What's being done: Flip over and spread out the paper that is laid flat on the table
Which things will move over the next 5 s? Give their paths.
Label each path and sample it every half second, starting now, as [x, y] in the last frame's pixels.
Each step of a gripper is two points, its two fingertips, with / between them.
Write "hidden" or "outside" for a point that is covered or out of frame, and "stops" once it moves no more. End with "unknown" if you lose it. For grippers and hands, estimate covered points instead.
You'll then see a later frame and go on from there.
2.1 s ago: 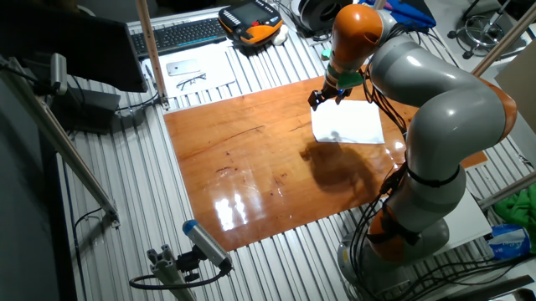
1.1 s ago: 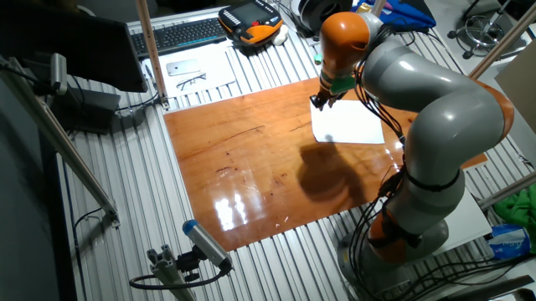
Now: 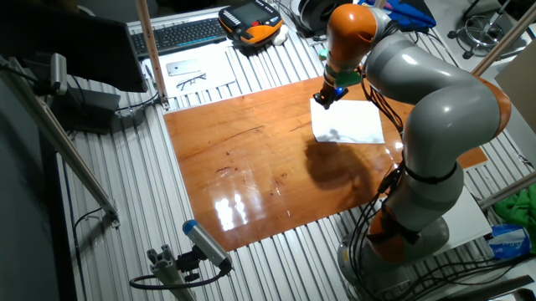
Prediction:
gripper: [325, 108]/[325, 108] [325, 108]/[325, 108] [325, 108]/[325, 108] [325, 108]/[325, 108] [325, 108]/[325, 108] [325, 108]/[325, 108] [324, 114]/[324, 114] [322, 121]/[322, 121] [318, 125]/[318, 125] [316, 129]/[316, 129] [315, 132]/[315, 132]

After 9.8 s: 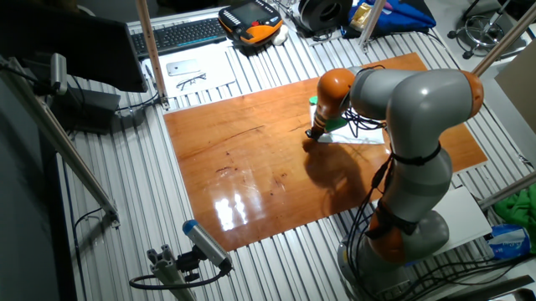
white paper sheet: [347, 121] [343, 122] [339, 122] [334, 122] [331, 121] [332, 120] stops
gripper: [315, 137]/[315, 137] [314, 133]/[314, 133] [310, 124]/[310, 124] [309, 117]/[309, 117] [313, 113]/[313, 113] [325, 107]/[325, 107] stops

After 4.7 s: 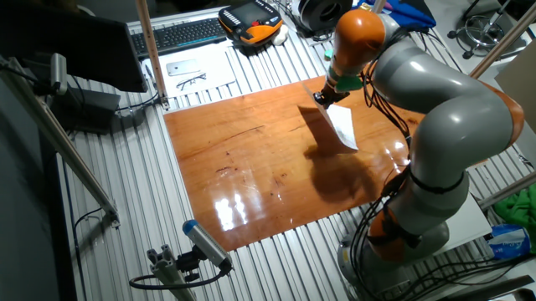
white paper sheet: [336, 120] [335, 118] [334, 116] [331, 114] [327, 112] stops

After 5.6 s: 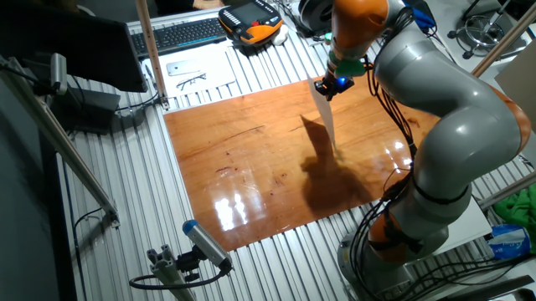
white paper sheet: [323, 111] [324, 111] [326, 112] [327, 115] [323, 117] [322, 119] [328, 114] [333, 109] [341, 106] [349, 106] [354, 106]
gripper: [328, 99]/[328, 99] [328, 99]/[328, 99] [329, 97]/[329, 97] [332, 98]/[332, 98] [330, 101]/[330, 101] [328, 104]/[328, 104] [332, 96]/[332, 96] [344, 84]/[344, 84] [352, 83]/[352, 83] [361, 84]/[361, 84] [366, 84]/[366, 84]

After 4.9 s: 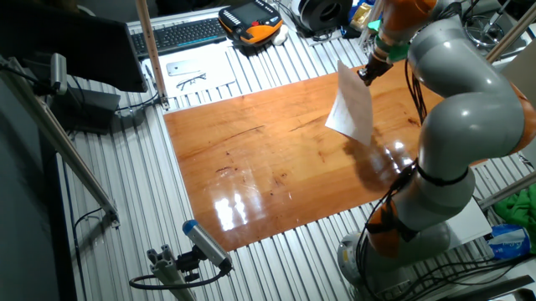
white paper sheet: [353, 105] [356, 110] [359, 115] [359, 119] [357, 122] [354, 124] [352, 127] stops
gripper: [365, 84]/[365, 84] [371, 88]/[371, 88] [377, 95]/[377, 95] [377, 103]/[377, 103] [373, 107]/[373, 107] [378, 107]/[378, 107] [365, 116]/[365, 116] [363, 119]/[363, 119] [370, 115]/[370, 115] [377, 113]/[377, 113] [377, 115]/[377, 115]

